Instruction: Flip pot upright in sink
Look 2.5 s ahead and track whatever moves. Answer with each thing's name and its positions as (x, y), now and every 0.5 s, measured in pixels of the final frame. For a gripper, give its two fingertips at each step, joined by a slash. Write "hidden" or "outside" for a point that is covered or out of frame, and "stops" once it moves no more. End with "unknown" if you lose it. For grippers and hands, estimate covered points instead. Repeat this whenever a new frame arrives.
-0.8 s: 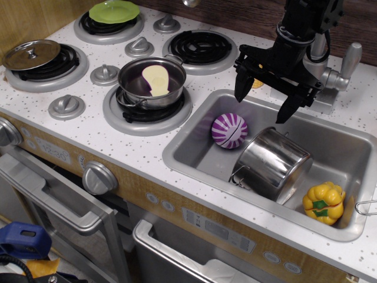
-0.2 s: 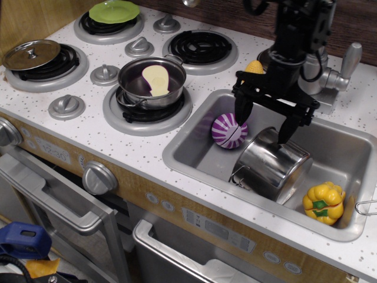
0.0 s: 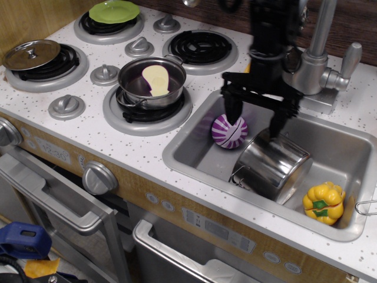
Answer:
tall steel pot: (272, 166) (272, 166) (272, 166) (276, 168) (280, 171) (281, 175)
black robot gripper: (232, 124)/(272, 138) (239, 132)/(280, 137) (247, 144)/(287, 146) (263, 141)/(287, 141) (279, 141)/(292, 140) (296, 148)/(305, 147)

